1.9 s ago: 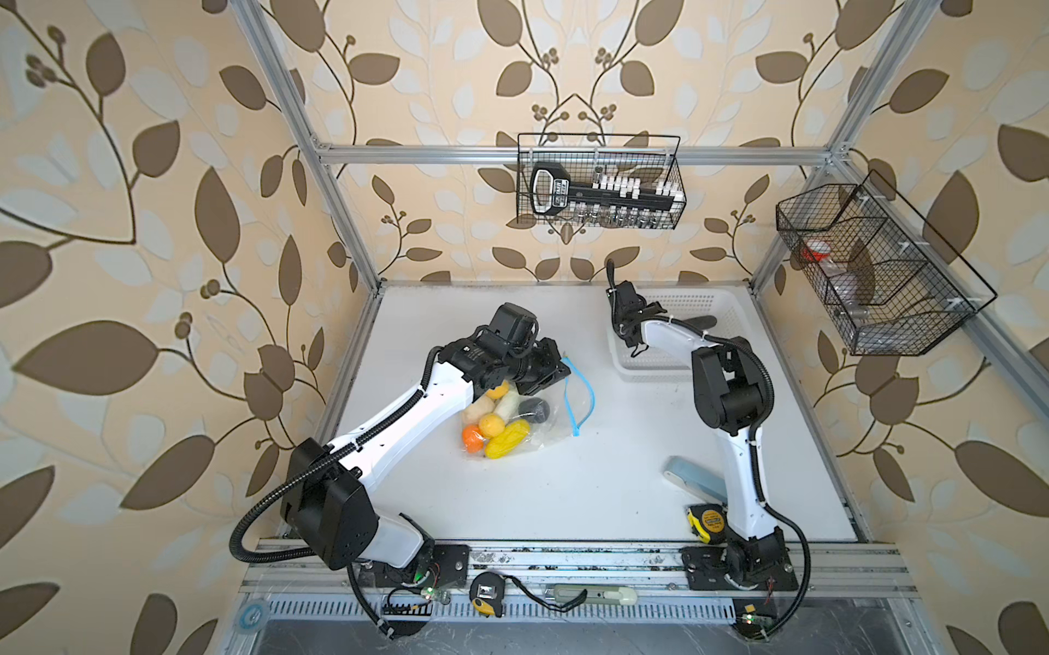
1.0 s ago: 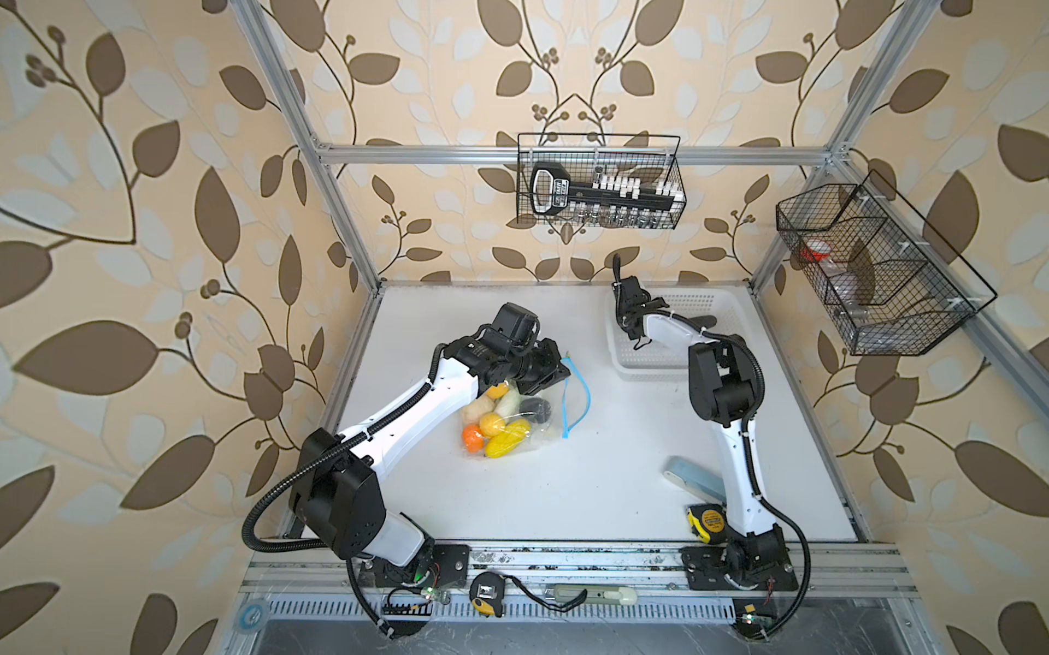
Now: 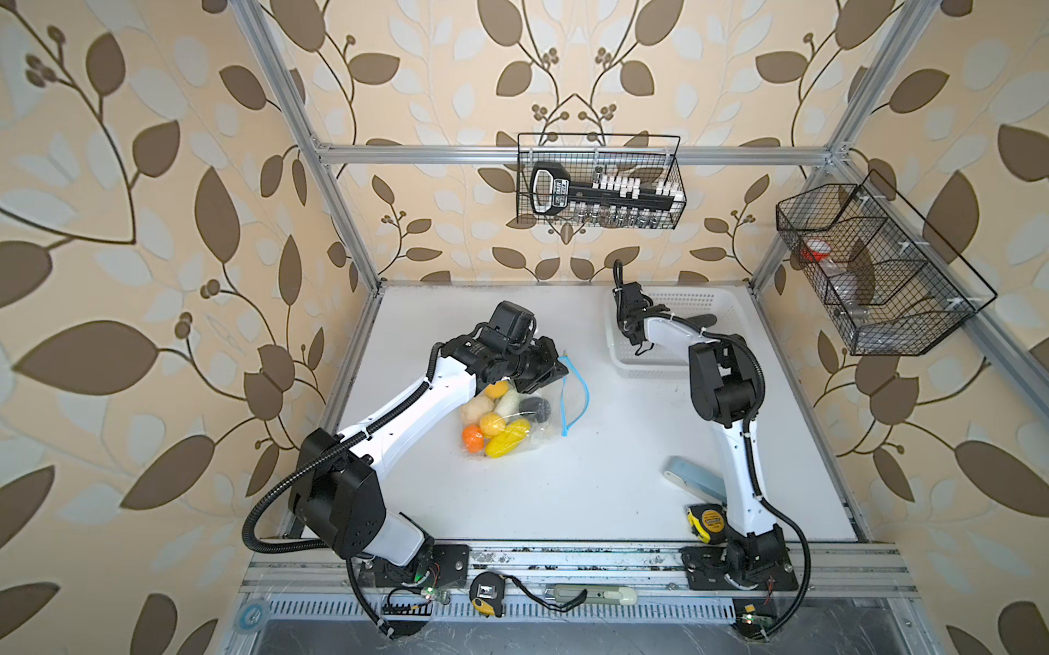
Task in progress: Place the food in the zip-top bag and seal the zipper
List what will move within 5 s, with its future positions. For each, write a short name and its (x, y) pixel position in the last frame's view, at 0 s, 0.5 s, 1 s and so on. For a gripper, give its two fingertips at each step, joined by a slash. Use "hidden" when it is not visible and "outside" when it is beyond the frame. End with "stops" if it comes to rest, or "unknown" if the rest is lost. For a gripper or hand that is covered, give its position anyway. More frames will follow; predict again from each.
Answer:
dark toy eggplant: (688, 324) (688, 326) (688, 324) (686, 324) (684, 323) (680, 321) (668, 310) (660, 303) (644, 304) (595, 330) (570, 361)
robot's right gripper: (658, 325)/(673, 318) (660, 330)/(673, 323) (665, 319)/(682, 312) (656, 315)/(675, 307) (665, 313)/(677, 308) (680, 311)/(683, 309) (682, 287)/(686, 287) (668, 294)/(672, 294) (646, 284)/(650, 285) (600, 313)/(602, 314) (583, 344)/(586, 345)

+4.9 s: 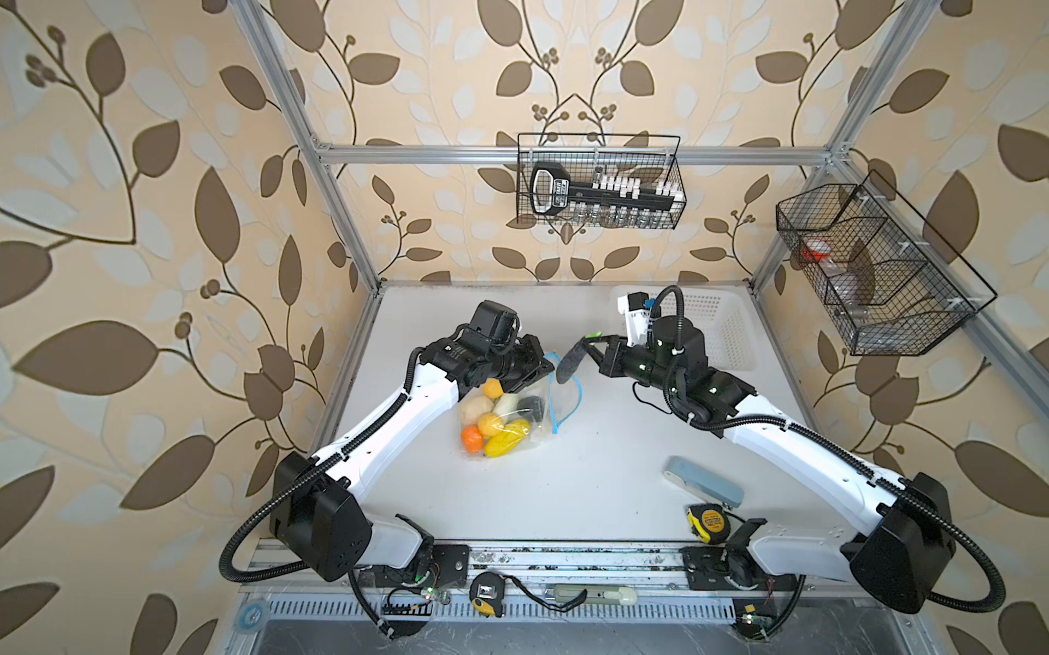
dark toy eggplant: (572, 359) (561, 372) (547, 386) (539, 395) (532, 401) (525, 406) (517, 415) stops
robot's right gripper: (583, 343)/(586, 343) (569, 356)/(571, 356) (555, 371)/(558, 371) (548, 379)/(551, 378) (543, 383)/(546, 383) (535, 387)/(538, 386) (526, 388)/(533, 388) (530, 378)/(543, 376) (572, 357)/(588, 353) (581, 375)/(595, 374) (560, 398)/(570, 398)

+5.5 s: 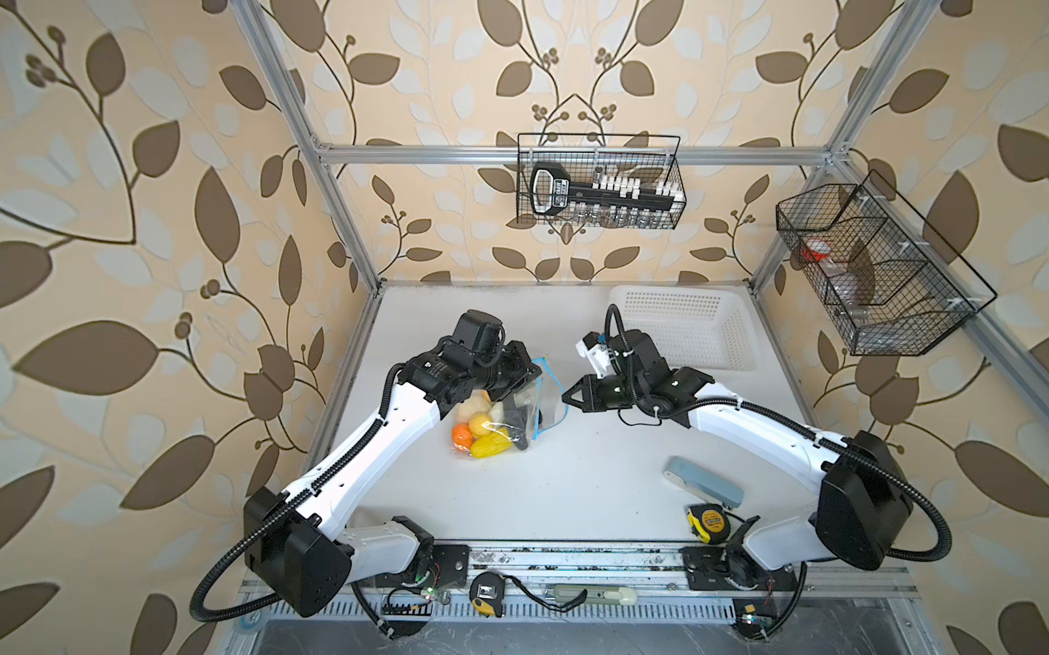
clear zip-top bag with toy food: (506, 409) (505, 407) (517, 396) (529, 382) (539, 370) (546, 384) stops
dark toy eggplant: (515, 422) (512, 422) (523, 409) (529, 403) (531, 403) (538, 418) (544, 422) stops
yellow zipper slider: hidden (534, 346) (537, 318) (534, 294) (528, 279) (518, 295) stops
robot's left gripper: (539, 372)/(539, 371) (538, 371)/(539, 370) (538, 360)/(538, 360) (534, 347)/(535, 346) (535, 329)/(536, 328) (533, 348)/(534, 347) stops
robot's right gripper: (563, 399)/(564, 399) (562, 394)/(563, 394) (554, 364)/(554, 364) (549, 336)/(549, 335) (548, 317)/(549, 317) (536, 332)/(537, 332) (532, 346)/(535, 345) (560, 354)/(579, 345) (564, 435)/(582, 407) (556, 412)/(568, 399) (557, 403)/(563, 396)

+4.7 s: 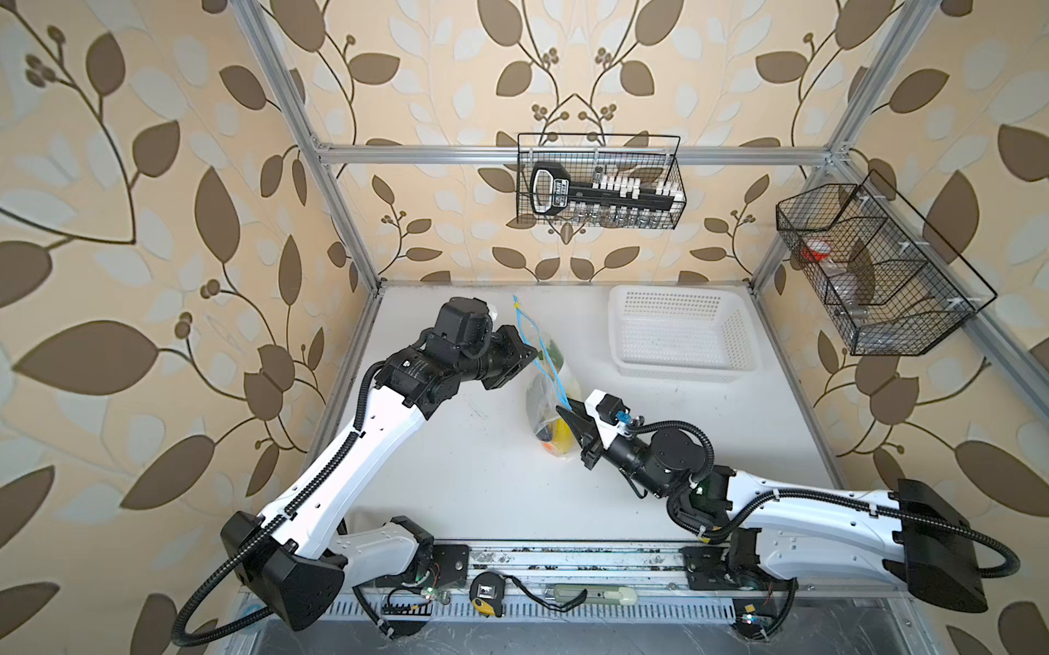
clear zip-top bag with toy food: (549, 391) (551, 390) (556, 383) (570, 378) (577, 389) (584, 399) (590, 406) (592, 400) (592, 396) stops
dark toy eggplant: (546, 424) (549, 422) (552, 414) (567, 403) (583, 413) (600, 424) (613, 431) (614, 423) stops
yellow zipper slider: (516, 301) (516, 301) (518, 295) (544, 288) (537, 316) (530, 344) (523, 366) (516, 364) (516, 355) stops
robot's left gripper: (535, 354)/(537, 353) (535, 354)/(537, 353) (528, 354)/(539, 345) (507, 347)/(523, 336) (500, 351)/(520, 345) (497, 359)/(519, 363) (504, 365)/(525, 374) (503, 365)/(524, 379) (496, 348)/(515, 361) (502, 347)/(519, 365) (513, 356)/(519, 363)
robot's right gripper: (557, 408)/(563, 401) (559, 399)/(561, 396) (569, 377)/(569, 377) (593, 346)/(594, 345) (605, 343)/(605, 342) (605, 348)/(605, 346) (627, 347)/(627, 346) stops

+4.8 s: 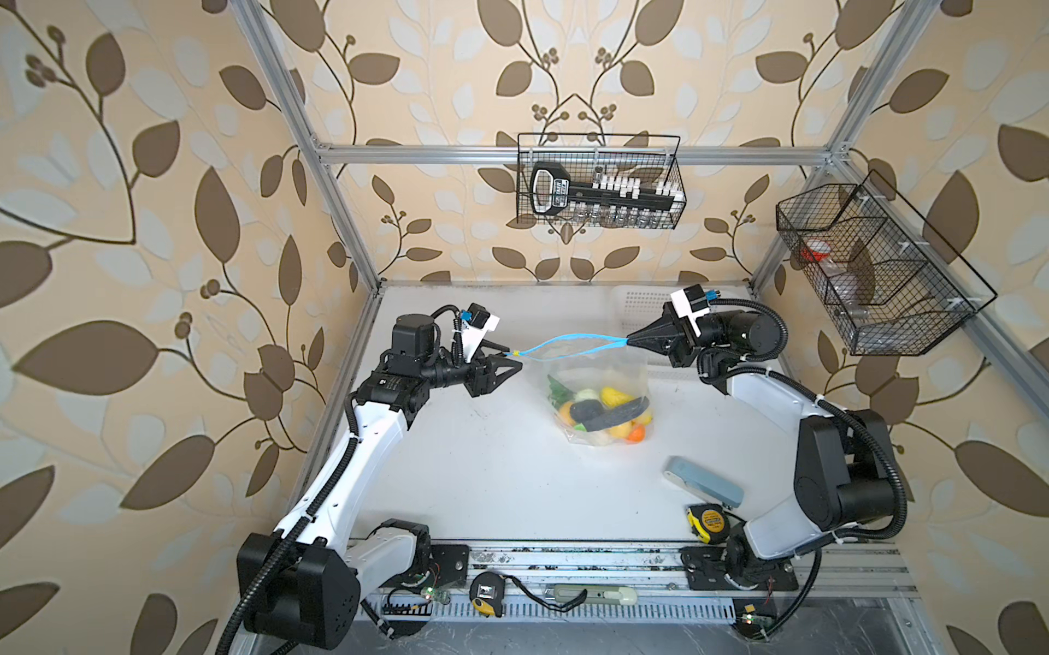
clear zip-top bag with toy food: (592, 391) (590, 391) (590, 391) (590, 391) (588, 391) (580, 388) (571, 383) (557, 382) (552, 385) (543, 395) (544, 395)
dark toy eggplant: (613, 416) (613, 414) (613, 413) (613, 413) (613, 412) (606, 409) (595, 404) (579, 398) (572, 396) (562, 408) (566, 404)
robot's left gripper: (509, 352)/(521, 366) (513, 357)/(519, 365) (512, 360)/(518, 368) (513, 367)/(515, 370) (511, 370)/(512, 371) (504, 366)/(504, 367) (501, 362)/(502, 362) (494, 367)/(495, 367) (498, 371)/(498, 372) (506, 370)/(507, 371) (509, 372)/(509, 373)
robot's right gripper: (628, 341)/(627, 340) (628, 340)/(627, 339) (628, 338)/(628, 337) (630, 337)/(629, 336) (630, 337)/(630, 336) (627, 333)/(627, 332) (625, 312)/(624, 311) (628, 310)/(628, 309) (600, 370)/(597, 350) (561, 389)/(549, 361) (534, 385)/(525, 363)

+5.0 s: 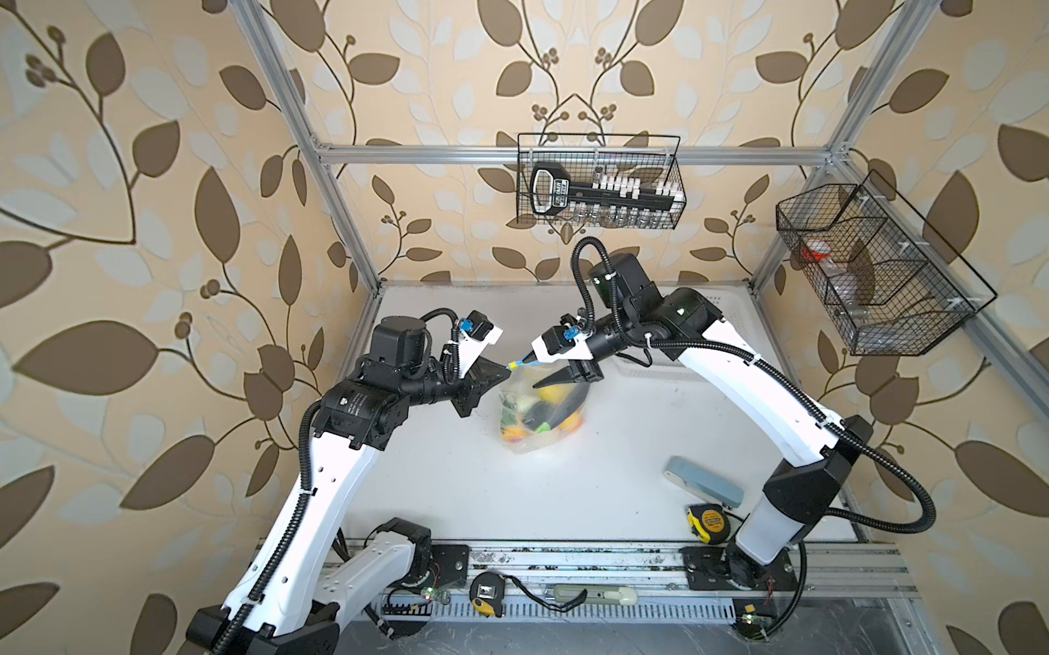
yellow zipper slider: (513, 365) (510, 368) (509, 368) (510, 368) (509, 367) (508, 366) (508, 365) (512, 364) (518, 361) (525, 357) (534, 353)
robot's left gripper: (509, 372)/(509, 373) (507, 374)/(508, 375) (507, 375)/(507, 376) (506, 375)/(507, 376) (506, 374)/(507, 375) (506, 372)/(506, 373) (505, 371)/(506, 372) (504, 368)/(505, 369) (499, 368)/(500, 368) (491, 365)/(492, 365) (484, 362)/(485, 362)
robot's right gripper: (534, 385)/(525, 363) (513, 371)/(506, 351) (514, 373)/(509, 360) (513, 372)/(510, 362) (512, 372)/(509, 365) (512, 370)/(510, 365) (513, 368)/(511, 364) (515, 365)/(513, 361) (520, 364)/(519, 360) (527, 358)/(526, 355) (537, 354)/(536, 351)

